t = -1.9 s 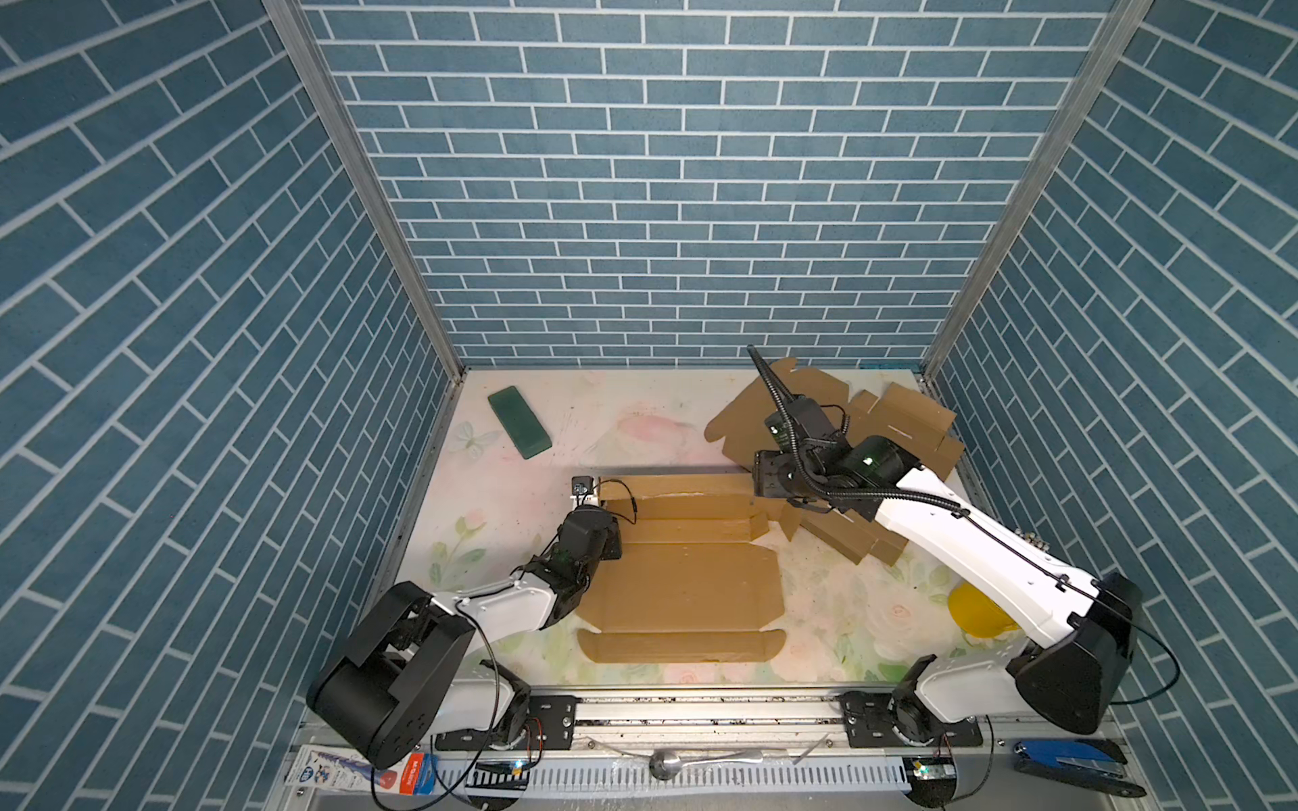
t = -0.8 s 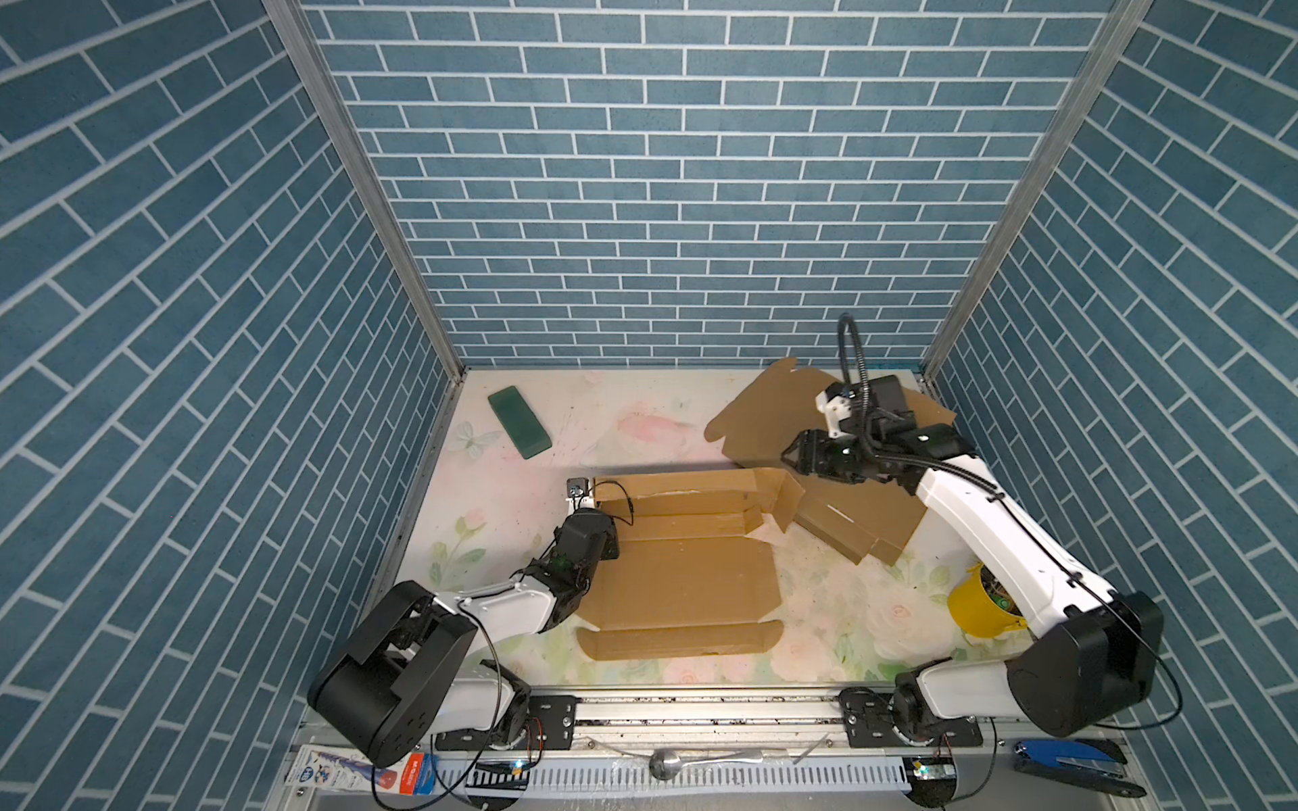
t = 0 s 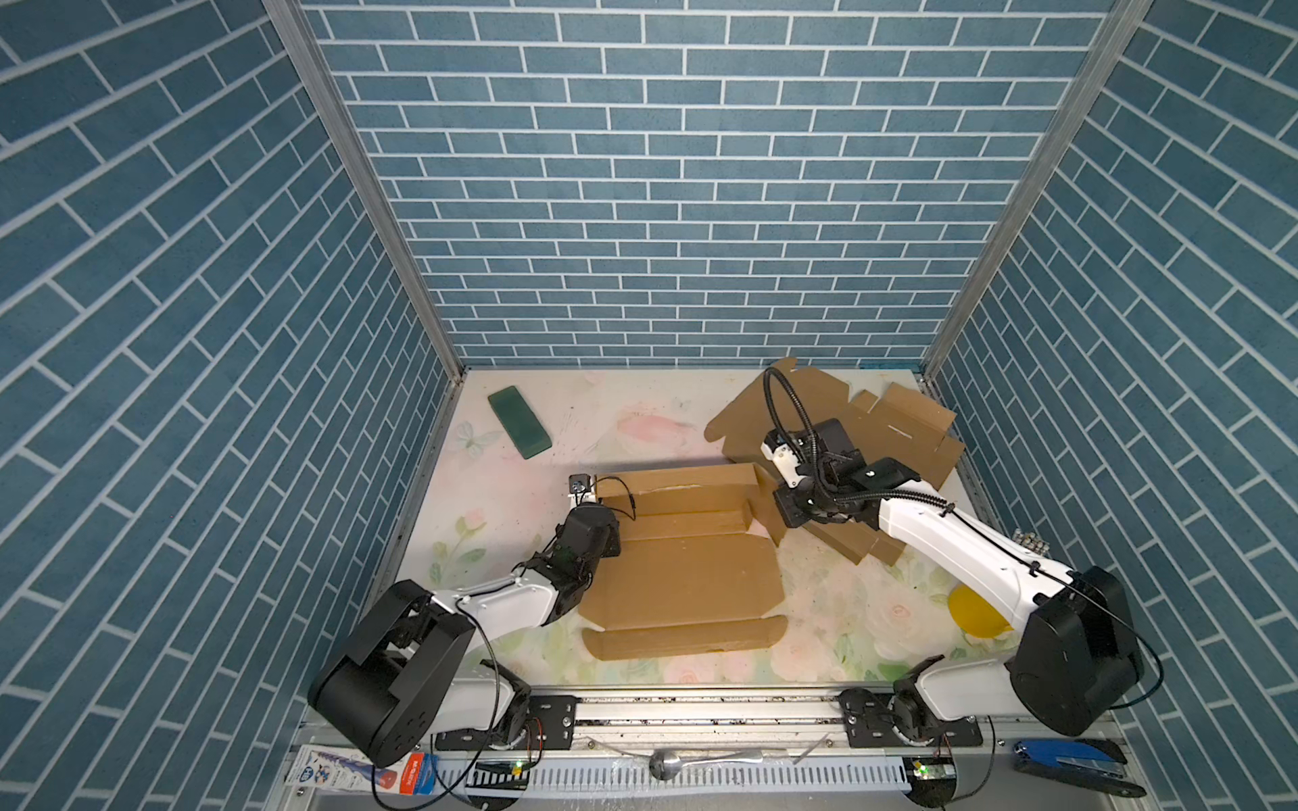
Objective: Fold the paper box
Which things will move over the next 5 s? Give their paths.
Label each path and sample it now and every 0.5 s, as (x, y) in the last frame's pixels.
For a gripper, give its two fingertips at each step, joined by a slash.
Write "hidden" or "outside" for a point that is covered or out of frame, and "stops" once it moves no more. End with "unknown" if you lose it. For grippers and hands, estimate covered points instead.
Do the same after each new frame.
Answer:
robot's right gripper: (777, 499)/(778, 499) (757, 505)/(767, 500) (771, 523)/(797, 515) (773, 510)/(781, 507) (774, 526)/(774, 525) (762, 531)/(770, 529) (774, 498)/(795, 494) (787, 497)/(809, 493) (758, 516)/(779, 506) (750, 485)/(762, 480) (760, 479)/(764, 478)

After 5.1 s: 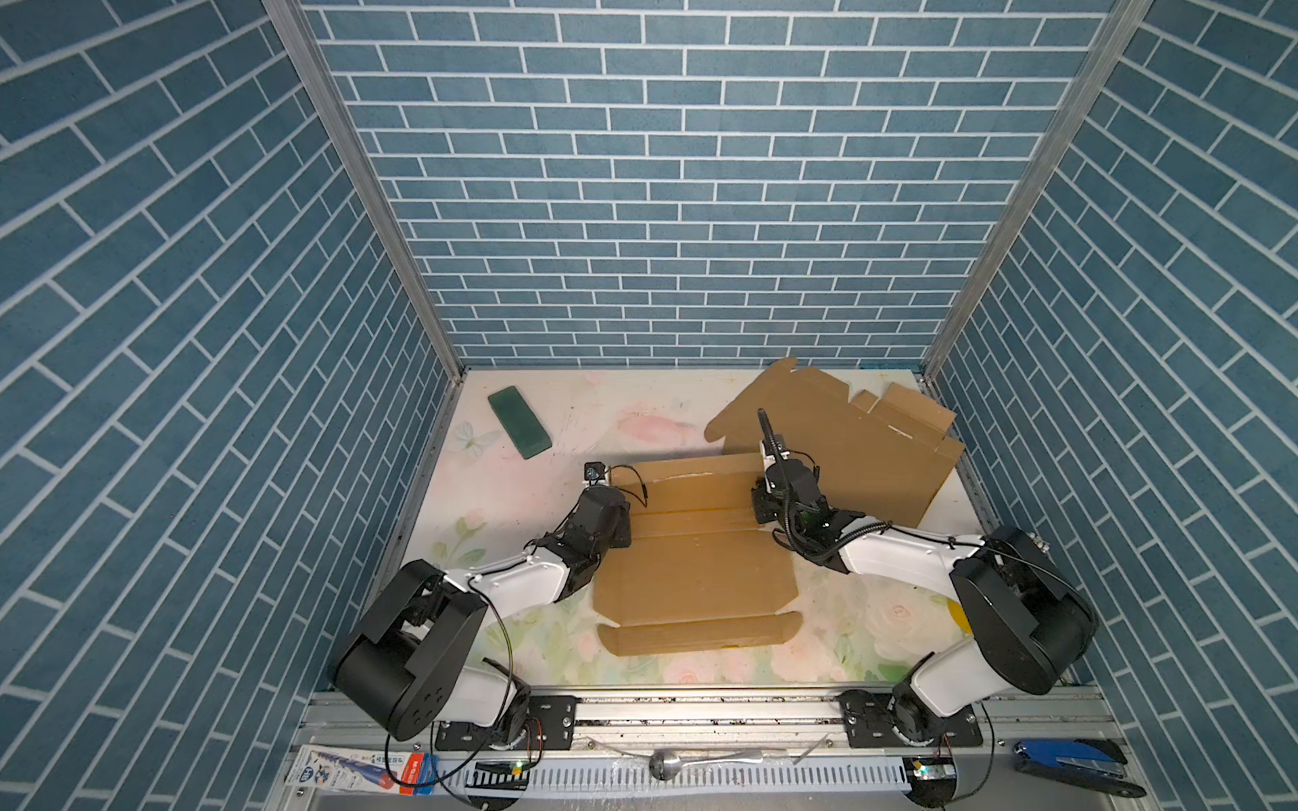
brown cardboard box: (694, 554) (696, 554) (694, 550) (720, 572) (736, 598) (726, 584) (704, 551) (700, 547) (685, 502) (667, 472) (664, 463)
robot's left gripper: (611, 512)/(613, 511) (611, 511)/(614, 511) (608, 505)/(611, 505) (599, 546)/(622, 542) (600, 522)/(636, 523) (641, 512)/(669, 516) (640, 519)/(660, 521) (641, 526)/(650, 527) (615, 538)/(617, 537) stops
robot's right gripper: (758, 481)/(771, 478) (762, 491)/(765, 490) (762, 482)/(763, 482) (771, 492)/(772, 492) (759, 509)/(759, 508) (746, 502)/(748, 501) (727, 490)/(743, 477) (741, 413)/(762, 404) (771, 421)/(793, 415) (793, 402)/(827, 401) (785, 506)/(815, 519)

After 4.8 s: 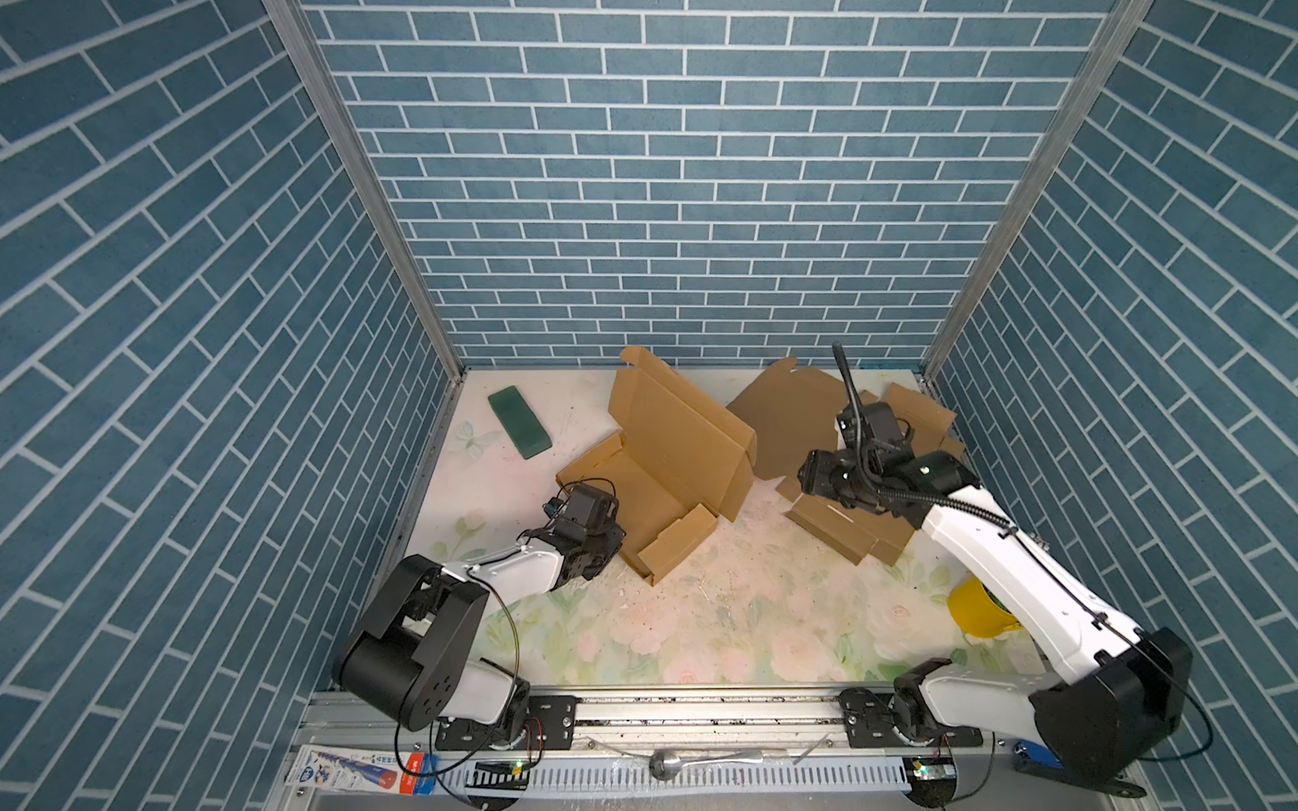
robot's left gripper: (611, 542)/(614, 538) (628, 544)/(631, 538) (636, 547)/(641, 538) (639, 547)/(646, 536) (596, 537)/(617, 515) (573, 532)/(600, 522) (600, 535)/(609, 533) (607, 531)/(612, 529) (604, 525)/(616, 522) (590, 521)/(615, 517) (591, 518)/(618, 513)
robot's right gripper: (801, 473)/(832, 482) (736, 523)/(765, 540) (709, 527)/(736, 545) (706, 526)/(727, 540) (723, 529)/(730, 531) (747, 521)/(751, 520) (750, 514)/(753, 513) (752, 509)/(753, 509) (751, 512)/(762, 508) (739, 501)/(772, 497) (741, 488)/(775, 486)

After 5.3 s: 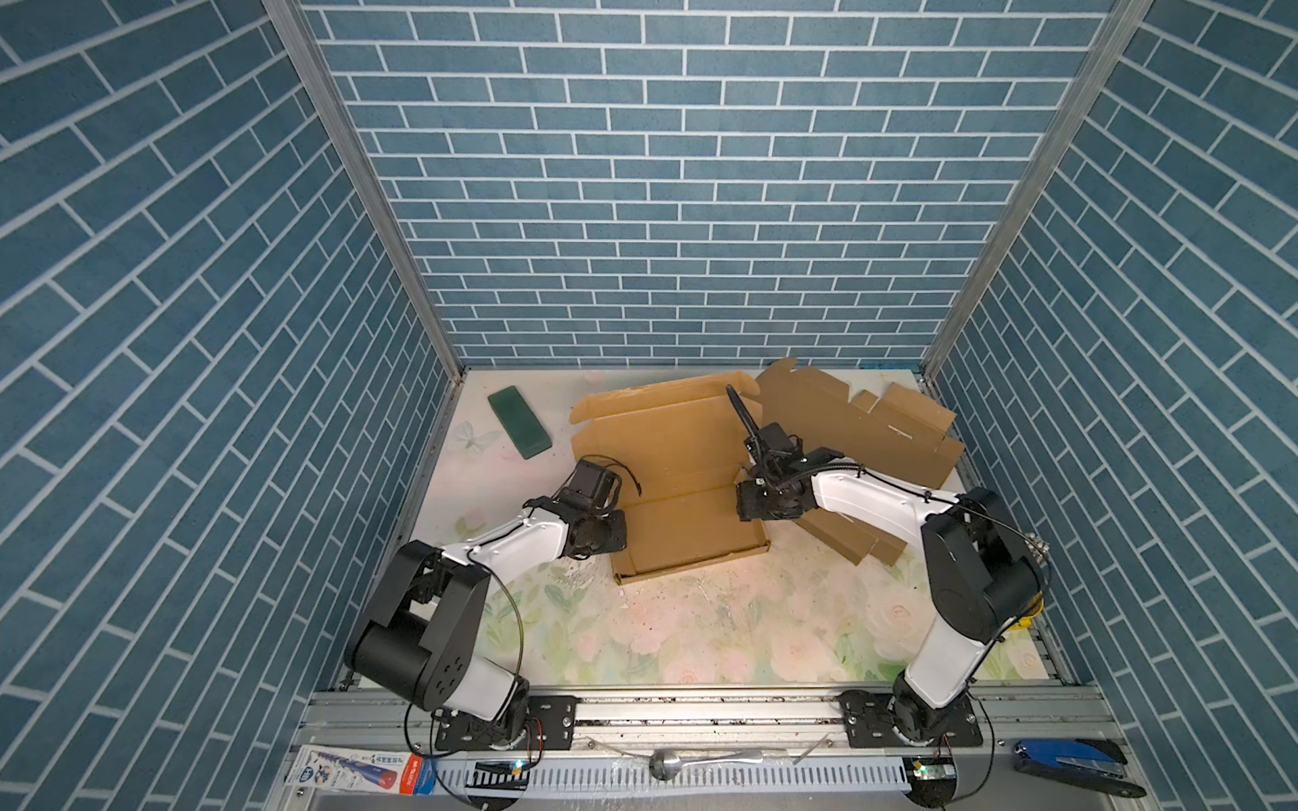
robot's left gripper: (606, 538)/(621, 536) (604, 539)/(605, 540) (588, 540)/(606, 542) (595, 523)/(621, 525) (550, 491)/(587, 488) (560, 454)/(593, 454) (577, 458)/(595, 459) (588, 453)/(591, 453) (601, 443)/(603, 443) (620, 458)/(622, 458) (628, 477)/(630, 477)
robot's right gripper: (738, 510)/(768, 509) (752, 527)/(753, 527) (747, 527)/(759, 526) (736, 512)/(763, 512) (768, 458)/(799, 457) (754, 442)/(777, 430) (747, 447)/(755, 441) (746, 438)/(747, 438) (747, 419)/(748, 419) (757, 439)/(758, 439) (763, 455)/(763, 455)

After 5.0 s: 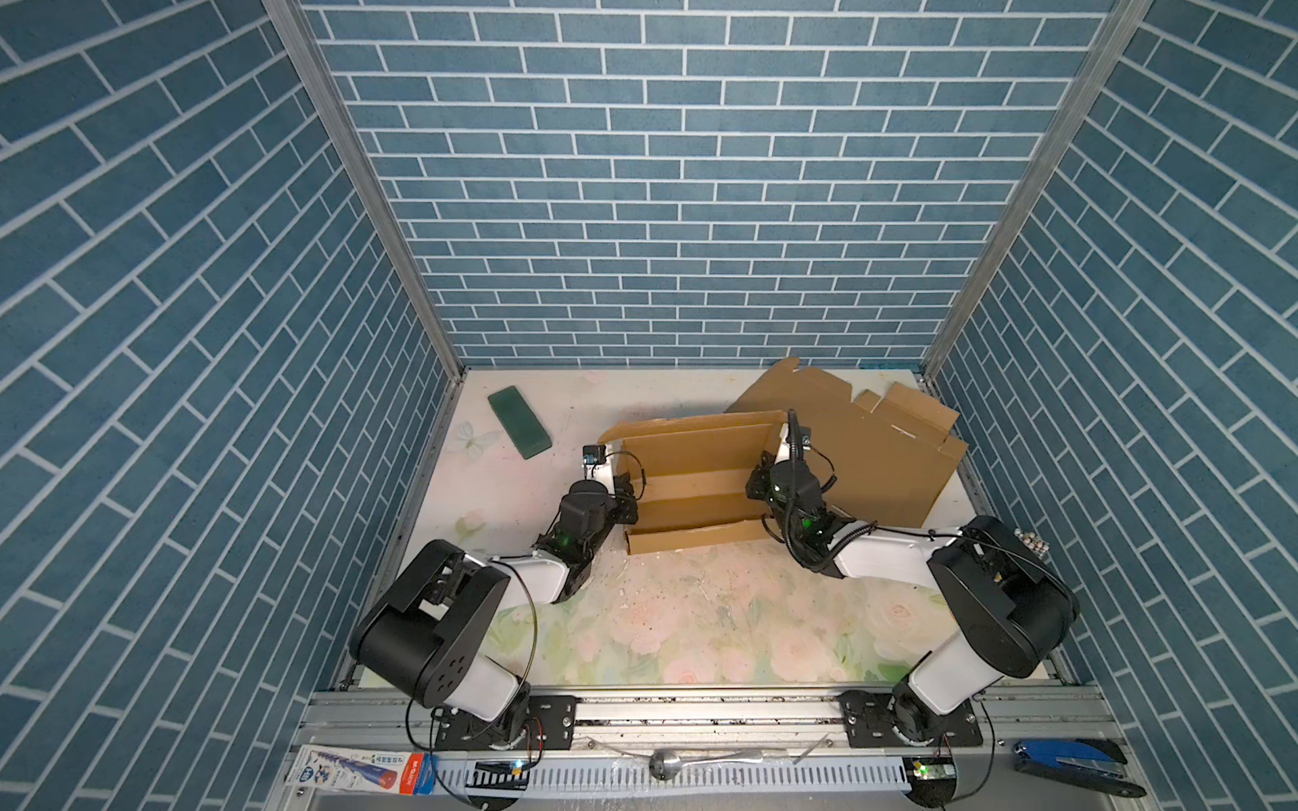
brown cardboard box: (696, 481) (704, 499) (702, 525) (702, 527) (699, 534) (698, 537) (698, 536) (702, 536) (698, 536) (692, 528) (687, 514)
robot's left gripper: (628, 477)/(630, 477) (630, 489)/(631, 489) (634, 496)/(635, 496) (634, 498)/(635, 498) (625, 510)/(634, 513) (569, 501)/(585, 501) (625, 456)/(644, 460) (659, 513)/(674, 516) (656, 514)/(671, 518) (606, 483)/(636, 484) (614, 497)/(637, 495)
robot's right gripper: (763, 455)/(763, 455) (760, 468)/(778, 469) (780, 479)/(809, 463) (728, 485)/(742, 466) (719, 527)/(721, 524) (711, 555)/(713, 551) (694, 593)/(710, 565) (755, 528)/(781, 528) (768, 561)/(791, 570) (744, 541)/(769, 546) (741, 544)/(775, 558)

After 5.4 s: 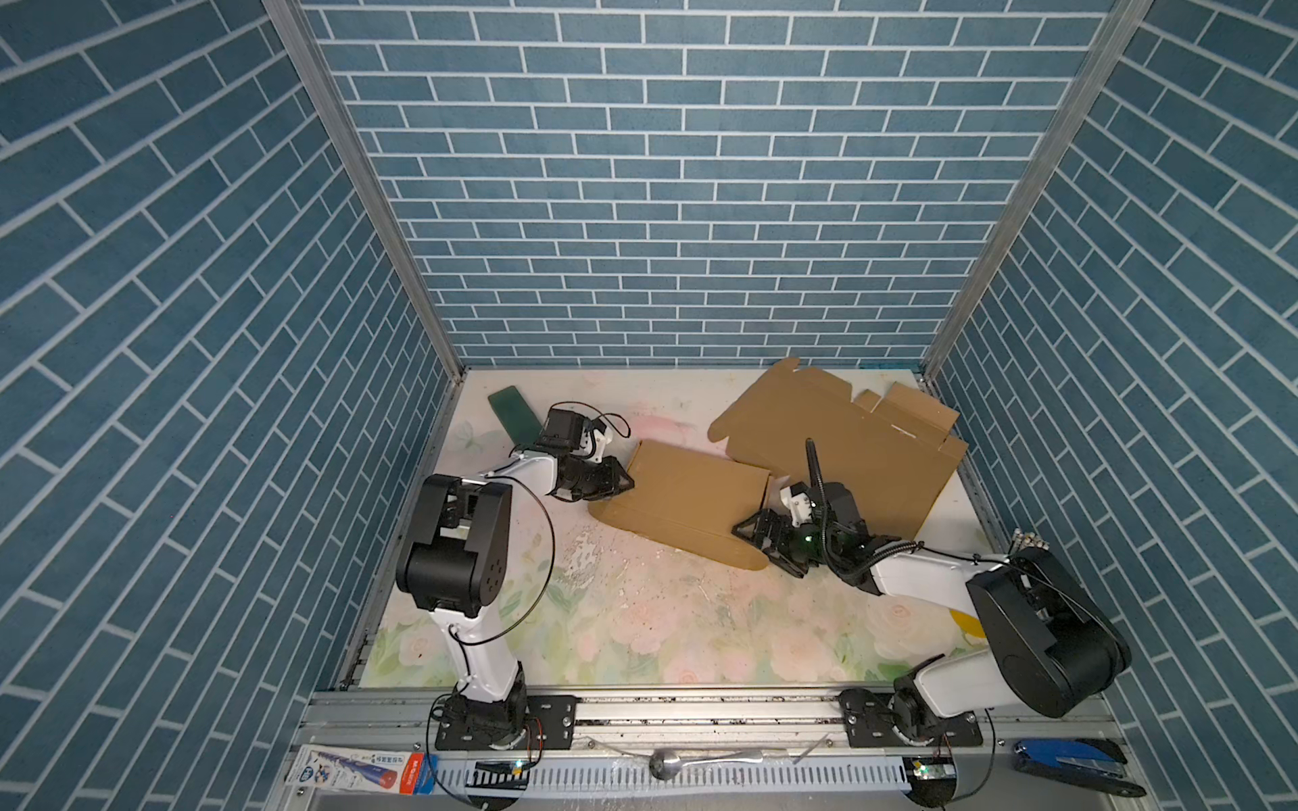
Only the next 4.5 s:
robot's left gripper: (620, 489)/(631, 486) (616, 490)/(629, 485) (584, 466)/(613, 462) (655, 493)/(673, 538) (666, 492)/(674, 538) (664, 490)/(667, 523) (662, 494)/(664, 518) (648, 516)/(652, 542) (655, 511)/(662, 533) (658, 507)/(664, 529)
robot's right gripper: (734, 530)/(761, 553) (723, 519)/(742, 540) (728, 503)/(734, 520) (735, 495)/(739, 517) (735, 496)/(738, 520) (735, 492)/(738, 518) (741, 482)/(744, 520) (787, 474)/(802, 493) (760, 503)/(783, 499) (740, 491)/(759, 489)

